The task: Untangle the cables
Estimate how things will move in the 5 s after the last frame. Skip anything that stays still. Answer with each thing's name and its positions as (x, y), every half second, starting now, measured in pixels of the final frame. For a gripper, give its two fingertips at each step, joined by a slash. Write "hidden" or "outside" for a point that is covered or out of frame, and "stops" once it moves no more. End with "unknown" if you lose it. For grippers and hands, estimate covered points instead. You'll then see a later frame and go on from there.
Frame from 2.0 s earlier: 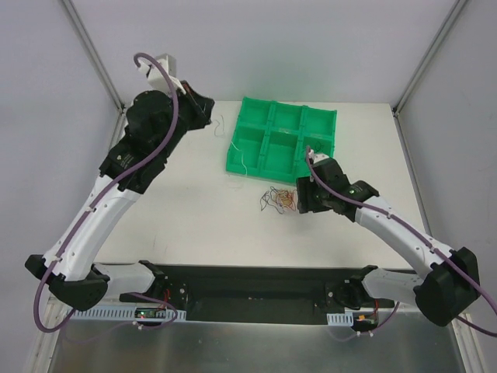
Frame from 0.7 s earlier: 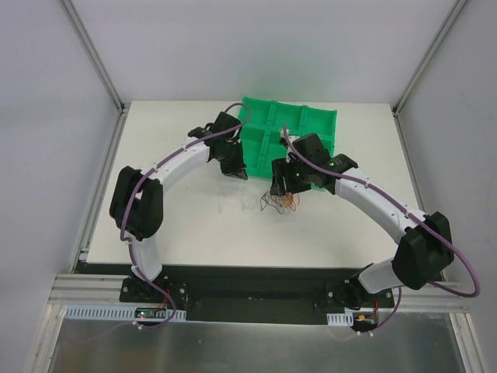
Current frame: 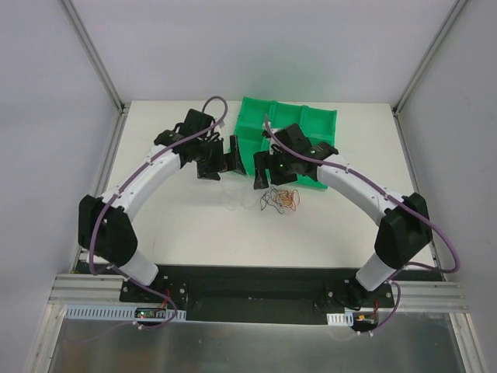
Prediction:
white cable: (237, 197) (237, 197) (237, 197) (236, 200) (239, 204) (266, 154) (282, 149) (279, 158) (278, 164) (281, 161) (281, 159)
robot's left gripper: (221, 177)/(245, 172) (188, 188)/(214, 184) (187, 197)/(213, 197) (188, 198)/(214, 198) (190, 193)/(216, 193) (184, 194)/(211, 195) (181, 193)/(208, 195) (180, 196)/(207, 199) (185, 198)/(212, 198) (209, 198)/(227, 195) (251, 201)/(261, 200)
robot's right gripper: (255, 187)/(273, 183) (236, 183)/(260, 182) (240, 195)/(259, 187) (246, 200)/(255, 194) (246, 191)/(246, 191) (285, 139)/(285, 139) (297, 137)/(297, 137) (289, 151)/(289, 151) (281, 162)/(287, 161) (283, 159)/(301, 156) (286, 205)/(302, 204)

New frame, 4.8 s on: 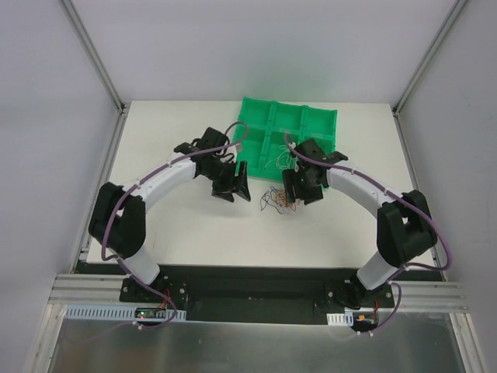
dark blue cable: (273, 200) (274, 200) (272, 201) (269, 201) (253, 189) (207, 154) (173, 131) (146, 127) (203, 180) (240, 218) (244, 227)
white cable: (283, 203) (283, 203) (283, 203) (283, 203) (283, 204) (286, 206) (293, 207) (303, 210) (302, 211) (298, 213) (295, 216)
red cable: (288, 200) (288, 200) (288, 200) (289, 200) (287, 197) (282, 193) stops
robot's left gripper: (236, 200)/(250, 198) (257, 205)/(265, 203) (267, 206)/(267, 206) (253, 205)/(253, 205) (228, 182)/(228, 183) (129, 110)/(130, 110) (95, 71)/(96, 71) outside/(1, 49) (161, 111)/(162, 111) (209, 187)/(210, 187) (223, 219)/(226, 218)
robot's right gripper: (287, 204)/(304, 202) (287, 202)/(303, 200) (287, 194)/(304, 193) (271, 204)/(287, 202) (269, 206)/(283, 205) (272, 207)/(288, 208) (284, 209)/(303, 210) (294, 213)/(313, 214) (293, 218)/(315, 218) (288, 222)/(311, 218) (284, 223)/(306, 221)

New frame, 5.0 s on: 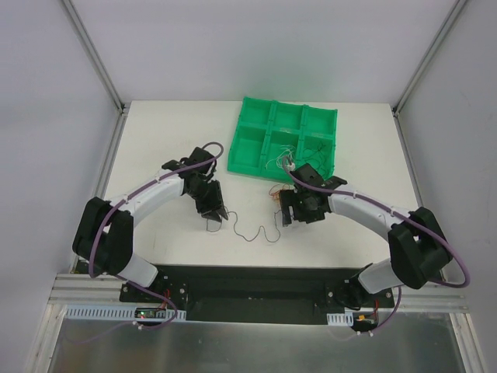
dark blue cable: (244, 227) (242, 225) (242, 225) (242, 225) (242, 225) (238, 222) (224, 219) (213, 217) stops
white cable: (295, 216) (294, 216) (293, 216) (292, 215) (292, 215) (298, 211) (305, 211) (309, 211) (309, 207) (310, 203) (311, 203)
robot's left gripper: (222, 220)/(228, 217) (249, 202)/(263, 204) (266, 206)/(276, 216) (272, 198)/(277, 211) (278, 207)/(278, 208) (264, 202)/(264, 202) (215, 188)/(216, 188) (208, 195)/(208, 195) (212, 183)/(213, 183) (209, 198)/(210, 198) (204, 210)/(207, 207)
robot's right gripper: (284, 224)/(306, 221) (280, 224)/(300, 222) (278, 221)/(297, 221) (277, 223)/(294, 224) (277, 222)/(294, 222) (283, 217)/(303, 218) (296, 220)/(317, 220) (296, 219)/(318, 218) (291, 214)/(314, 208) (297, 197)/(321, 192) (297, 193)/(320, 188)

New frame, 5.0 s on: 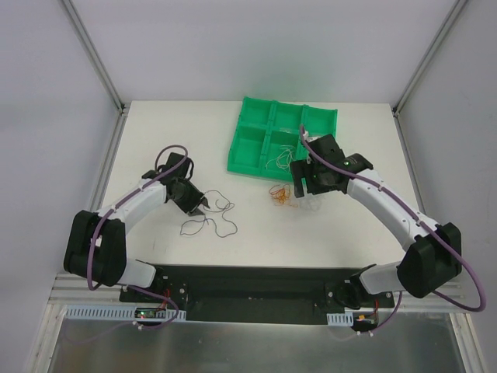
dark blue cable: (213, 215) (218, 215) (224, 214) (227, 210) (230, 207) (232, 205) (240, 143) (244, 134) (254, 140) (245, 146) (244, 145)
robot's left gripper: (203, 212)/(208, 207) (198, 225)/(212, 209) (211, 215)/(231, 199) (227, 205)/(248, 193) (239, 202)/(246, 200) (235, 189)/(236, 189) (243, 120)/(244, 120) (247, 107)/(247, 107) (267, 122)/(267, 122) (244, 141)/(245, 140) (249, 131)/(249, 131)
robot's right gripper: (297, 193)/(320, 188) (297, 194)/(320, 189) (301, 191)/(325, 186) (302, 191)/(326, 187) (301, 194)/(324, 189) (307, 195)/(331, 191) (317, 196)/(343, 193) (326, 204)/(352, 203) (329, 205)/(355, 203) stops

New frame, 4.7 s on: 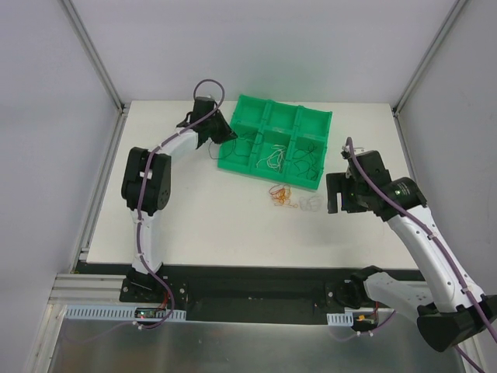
dark blue cable: (241, 145) (247, 145) (252, 146) (249, 145) (247, 145) (246, 145) (245, 145) (243, 144) (237, 142) (233, 148) (231, 158)
robot's left gripper: (237, 136)/(237, 136) (254, 139)/(255, 139) (240, 153)/(241, 153) (231, 135)/(256, 135) (204, 165)/(229, 168) (183, 199)/(210, 204) (185, 199)/(211, 204) (183, 201)/(210, 206) (171, 196)/(200, 199) (166, 196)/(196, 198) (175, 198)/(196, 197)
robot's right gripper: (330, 206)/(357, 204) (330, 206)/(356, 204) (328, 207)/(354, 205) (318, 203)/(343, 201) (288, 147)/(303, 149) (273, 141)/(286, 141) (275, 137)/(288, 137) (281, 134)/(281, 134) (271, 113)/(271, 113) (251, 133)/(251, 133) (240, 141)/(255, 141)

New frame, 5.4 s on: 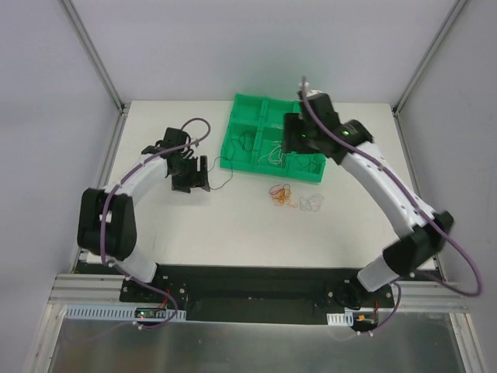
dark blue cable: (232, 156) (235, 156) (240, 143) (241, 142) (238, 144) stops
white cable: (311, 203) (311, 203) (311, 203) (311, 203) (311, 203) (311, 203) (311, 203) (310, 202) (299, 200) (258, 204) (248, 205)
robot's left gripper: (191, 190)/(209, 189) (213, 178)/(214, 178) (234, 149)/(234, 149) (240, 144)/(241, 144) (230, 133)/(246, 133) (214, 156)/(232, 157) (207, 189)/(224, 190) (209, 186)/(227, 188) (218, 190)/(233, 193) (237, 196)/(247, 196) (240, 199)/(242, 199)
robot's right gripper: (283, 146)/(302, 146) (323, 173)/(343, 176) (328, 173)/(348, 174) (330, 178)/(350, 179) (322, 177)/(341, 179) (301, 178)/(319, 182) (310, 198)/(327, 204) (314, 201)/(317, 202) (307, 193)/(307, 193) (266, 202)/(266, 202) (258, 199)/(258, 199)

